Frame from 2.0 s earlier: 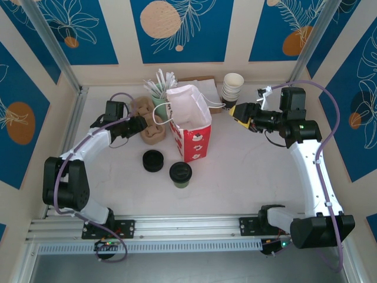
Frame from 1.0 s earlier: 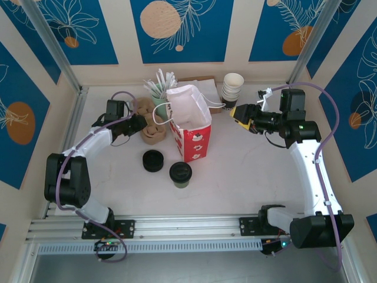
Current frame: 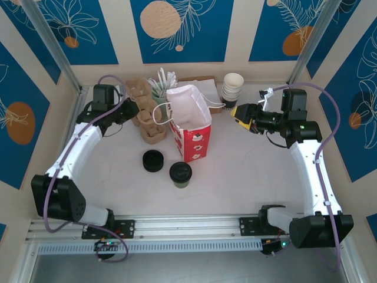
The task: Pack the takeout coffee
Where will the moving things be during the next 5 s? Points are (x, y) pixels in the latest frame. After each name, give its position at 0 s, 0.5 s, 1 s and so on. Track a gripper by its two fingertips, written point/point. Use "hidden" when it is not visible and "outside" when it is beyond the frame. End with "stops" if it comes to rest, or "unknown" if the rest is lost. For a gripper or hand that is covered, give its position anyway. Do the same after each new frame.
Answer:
brown pulp cup carrier: (143, 102) (136, 88) (146, 78) (158, 82) (167, 83) (175, 84) (183, 96) (190, 106) (190, 108) (190, 109) (188, 117)
robot's left gripper: (136, 109)/(137, 109) (125, 98)/(127, 98) (133, 93)/(134, 94) (146, 97)/(147, 98) (153, 98)/(154, 99) (145, 91)/(153, 98) (171, 92)/(178, 108) (183, 99)/(188, 117) (187, 104)/(192, 120) (187, 104)/(190, 117) (188, 103)/(192, 114)
robot's right gripper: (232, 113)/(237, 119) (224, 107)/(228, 110) (197, 105)/(200, 102) (181, 107)/(182, 104) (181, 104)/(181, 104) (190, 103)/(190, 103) (201, 111)/(202, 111) (203, 120)/(203, 120) (203, 122)/(203, 122) (202, 124)/(202, 124) (204, 121)/(206, 122)

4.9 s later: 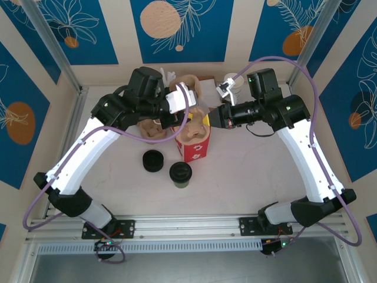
brown pulp cup carrier: (190, 110) (190, 129) (191, 132) (191, 132) (191, 132) (191, 132) (191, 131) (190, 124) (193, 115) (191, 121) (191, 121)
robot's left gripper: (188, 104)/(191, 115) (192, 104)/(194, 112) (190, 109)/(193, 117) (187, 108)/(191, 115) (186, 108)/(190, 114) (185, 107)/(190, 113) (185, 105)/(190, 111) (186, 102)/(192, 110) (187, 108)/(192, 127) (190, 111)/(193, 128) (192, 117)/(194, 129)
robot's right gripper: (204, 122)/(205, 122) (211, 120)/(212, 120) (212, 127)/(216, 128) (209, 133)/(214, 135) (204, 145)/(210, 145) (200, 147)/(204, 146) (200, 147)/(201, 147) (200, 139)/(200, 139) (203, 133)/(204, 133) (203, 138)/(204, 138) (204, 140)/(204, 139)

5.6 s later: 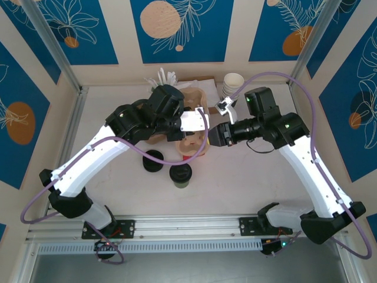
brown pulp cup carrier: (192, 122) (187, 111) (179, 96) (183, 95) (186, 94) (200, 106) (209, 118) (211, 128) stops
red and white paper bag: (188, 122) (188, 122) (188, 122) (192, 122) (196, 122) (208, 133) (215, 141) stops
robot's left gripper: (192, 117)/(193, 127) (182, 100)/(185, 108) (172, 86)/(177, 91) (173, 85)/(178, 90) (180, 84)/(185, 89) (200, 96)/(204, 101) (210, 111)/(213, 117) (211, 124)/(213, 129) stops
robot's right gripper: (204, 139)/(208, 137) (221, 114)/(228, 114) (203, 100)/(212, 99) (199, 104)/(205, 103) (209, 104)/(209, 104) (225, 115)/(225, 115) (229, 122)/(229, 122) (229, 122)/(230, 122) (229, 122)/(229, 122) (225, 124)/(226, 124) (236, 114)/(245, 116)

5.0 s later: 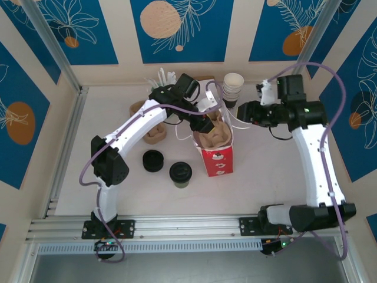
brown pulp cup carrier: (213, 128) (216, 125) (219, 125) (219, 125) (220, 126) (221, 127) (220, 129) (220, 131) (222, 132) (223, 133) (225, 138)
red and white paper bag: (214, 139) (216, 137) (217, 136) (217, 136) (218, 136) (218, 137) (221, 137) (224, 138) (225, 140) stops
robot's left gripper: (212, 125)/(214, 129) (214, 123)/(217, 127) (214, 123)/(218, 127) (214, 123)/(218, 126) (215, 121)/(218, 125) (217, 123)/(221, 127) (215, 125)/(218, 130) (215, 128)/(218, 133) (220, 130)/(223, 135) (224, 133)/(227, 138) (225, 140)/(227, 145)
robot's right gripper: (237, 115)/(246, 117) (232, 142)/(238, 147) (231, 145)/(233, 148) (230, 142)/(233, 144) (232, 144)/(232, 144) (231, 146)/(231, 146) (230, 147)/(230, 147) (233, 148)/(233, 148) (233, 148)/(233, 148) (238, 145)/(238, 145) (240, 148)/(240, 148)

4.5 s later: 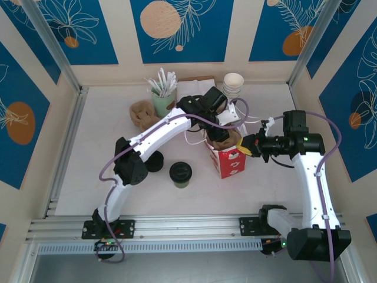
brown pulp cup carrier: (223, 133) (225, 138) (226, 143) (226, 148) stops
robot's left gripper: (224, 133)/(226, 138) (226, 140)/(227, 145) (225, 143)/(227, 149) (225, 146)/(227, 151) (224, 146)/(228, 155) (226, 135)/(232, 151) (229, 125)/(236, 141) (225, 103)/(236, 119) (196, 101)/(211, 116) (181, 117)/(197, 131) (177, 116)/(194, 130)
robot's right gripper: (238, 145)/(238, 146) (240, 147)/(240, 148) (241, 149)/(241, 150) (241, 151)/(241, 151) (242, 150)/(242, 151) (243, 150)/(243, 150) (245, 149)/(245, 150) (246, 144)/(252, 152) (261, 124)/(270, 132) (249, 113)/(260, 118) (242, 114)/(250, 116)

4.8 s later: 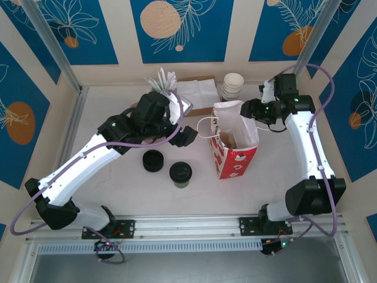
red and white paper bag: (233, 139) (231, 135) (227, 139) (225, 142) stops
robot's left gripper: (177, 117)/(194, 131) (177, 116)/(194, 130) (178, 116)/(194, 129) (177, 116)/(194, 129) (173, 116)/(191, 130) (169, 117)/(189, 130) (163, 120)/(182, 130) (164, 150)/(183, 162) (166, 164)/(188, 173) (169, 165)/(190, 171) (169, 167)/(190, 172)
robot's right gripper: (243, 112)/(254, 116) (245, 114)/(246, 114) (242, 121)/(242, 121) (240, 127)/(240, 127) (239, 120)/(239, 120) (242, 114)/(251, 121) (250, 103)/(260, 110) (246, 117)/(255, 123) (245, 117)/(255, 123) (245, 120)/(254, 126) (245, 120)/(254, 126)

